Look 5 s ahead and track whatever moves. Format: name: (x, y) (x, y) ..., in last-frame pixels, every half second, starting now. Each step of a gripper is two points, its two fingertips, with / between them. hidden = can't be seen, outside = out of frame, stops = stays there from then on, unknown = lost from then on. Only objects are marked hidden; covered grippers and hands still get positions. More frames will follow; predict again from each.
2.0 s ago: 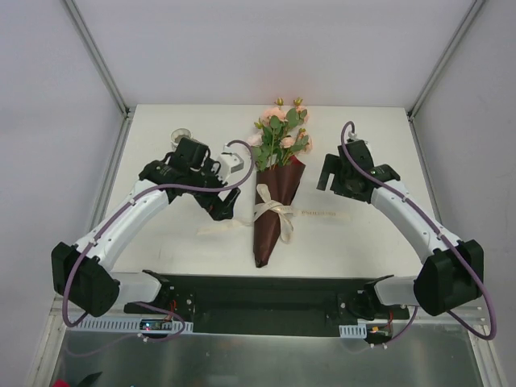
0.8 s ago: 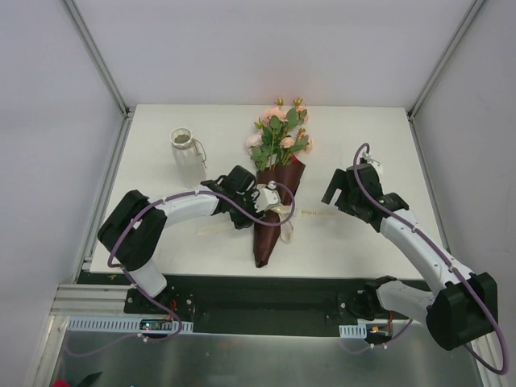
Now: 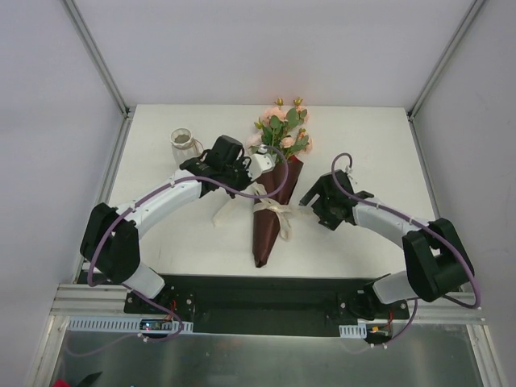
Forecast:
robot's left gripper: (245, 186)/(245, 187) (243, 190)/(243, 191) (241, 194)/(241, 195) (239, 192)/(239, 193) (237, 193)/(237, 194) (236, 193)/(236, 194) (201, 190)/(202, 191) (146, 194)/(166, 208) (133, 187)/(162, 200) (145, 195)/(173, 207) (146, 198)/(174, 209)
robot's right gripper: (301, 204)/(320, 221) (290, 197)/(302, 214) (294, 212)/(296, 213) (300, 204)/(303, 208) (283, 199)/(290, 214) (284, 204)/(285, 205) (324, 189)/(324, 189) (370, 189)/(380, 199) (287, 220)/(315, 205) (257, 259)/(267, 231) (256, 260)/(263, 233)

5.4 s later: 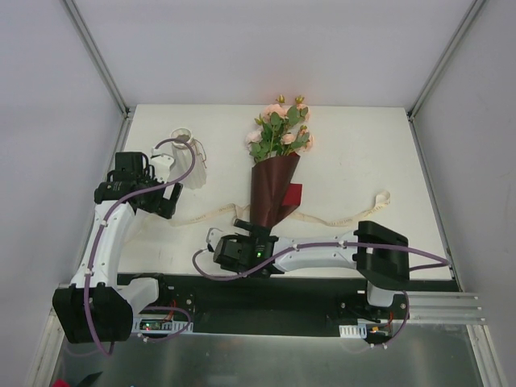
red and brown wrapping paper: (272, 200) (272, 198) (272, 197) (272, 199) (272, 208) (272, 217) (267, 217) (262, 216) stops
robot's left gripper: (146, 199)/(174, 210) (147, 199)/(174, 211) (147, 199)/(174, 210) (147, 199)/(174, 210) (146, 195)/(173, 208) (142, 188)/(171, 201) (138, 191)/(167, 206) (137, 195)/(165, 210) stops
robot's right gripper: (249, 256)/(258, 229) (249, 249)/(257, 223) (250, 236)/(257, 215) (258, 218)/(277, 200) (295, 211)/(325, 203) (289, 185)/(315, 185) (276, 185)/(292, 181) (272, 185)/(284, 181) (273, 193)/(278, 191) stops

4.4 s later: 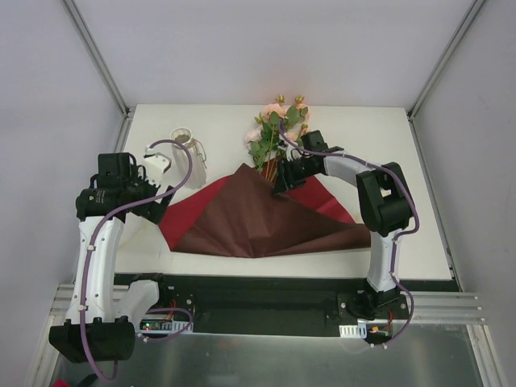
red and brown wrapping paper: (260, 218) (260, 219) (260, 219) (262, 217) (260, 223) (260, 243) (262, 253) stops
robot's left gripper: (134, 195)/(163, 212) (134, 195)/(162, 212) (134, 193)/(162, 210) (133, 188)/(162, 204) (134, 182)/(163, 196) (129, 177)/(160, 191) (128, 178)/(159, 190) (120, 188)/(151, 192) (118, 189)/(149, 193) (117, 192)/(148, 198) (114, 192)/(145, 199)
robot's right gripper: (272, 193)/(279, 191) (276, 191)/(281, 189) (276, 191)/(276, 191) (270, 179)/(270, 179) (265, 253)/(266, 253) (284, 302)/(289, 276) (262, 177)/(281, 166) (266, 162)/(279, 160) (264, 157)/(272, 157) (265, 165)/(269, 165) (270, 168)/(271, 168)

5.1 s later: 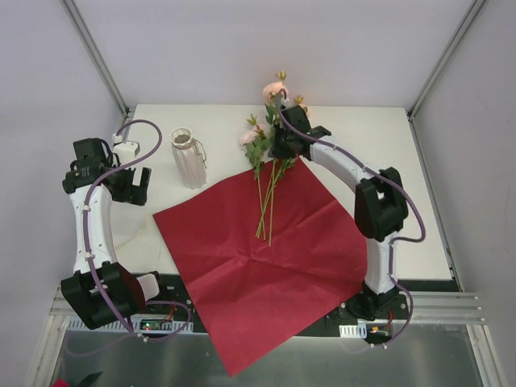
long-stemmed peach rose: (275, 135) (241, 67) (209, 32) (205, 25) (218, 18) (210, 31) (189, 59) (184, 67) (188, 68) stops
robot's left gripper: (114, 192)/(145, 199) (114, 190)/(144, 195) (115, 198)/(145, 200) (117, 202)/(147, 205) stops
robot's right gripper: (270, 155)/(270, 155) (207, 95)/(208, 94) (185, 54)/(185, 53) (187, 55)/(187, 54) (198, 42)/(198, 42) (194, 52)/(194, 52) (174, 101)/(177, 99) (189, 138)/(208, 124) (239, 168)/(263, 158) (250, 181)/(265, 175) (257, 176)/(261, 175)

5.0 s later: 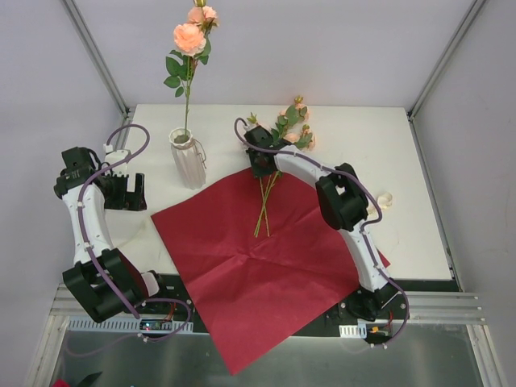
pale pink rose stem: (257, 159) (257, 148) (240, 77) (209, 72) (177, 67) (159, 90) (154, 119) stops
peach rose stem: (289, 161) (291, 159) (294, 164) (294, 164) (294, 164) (294, 164) (294, 164) (294, 164) (294, 164) (295, 161) (288, 136)
robot's left gripper: (116, 204)/(145, 206) (115, 203)/(145, 205) (113, 201)/(143, 204) (110, 201)/(139, 200) (104, 198)/(134, 197) (102, 200)/(132, 199) (102, 200)/(132, 199) (105, 205)/(134, 204) (109, 211)/(137, 209) stops
robot's right gripper: (258, 176)/(260, 175) (259, 163)/(260, 163) (218, 110)/(218, 110) (162, 80)/(163, 79) (163, 83)/(164, 83) (164, 132)/(176, 117) (199, 150)/(220, 130) (273, 182)/(296, 177) (283, 176)/(302, 175) (289, 173)/(291, 173) (295, 151)/(296, 151)

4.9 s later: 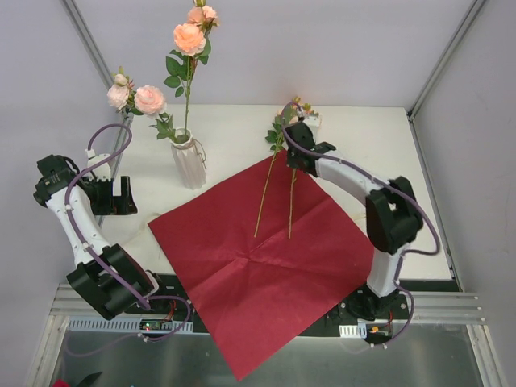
peach rose stem: (298, 147) (212, 57) (149, 60) (156, 56) (171, 78) (178, 114) (179, 121) stops
leafy peach rose stem: (280, 145) (280, 145) (280, 145) (280, 145) (280, 145) (280, 145) (280, 145) (280, 145) (281, 146) (287, 150) (251, 150)
robot's right gripper: (295, 160)/(296, 160) (211, 86)/(212, 85) (151, 84)/(152, 83) (152, 80)/(153, 80) (170, 105)/(173, 104) (197, 123)/(224, 109) (261, 165)/(286, 165) (264, 170)/(281, 171) (272, 169)/(276, 169) (280, 170)/(280, 170) (247, 76)/(247, 76)

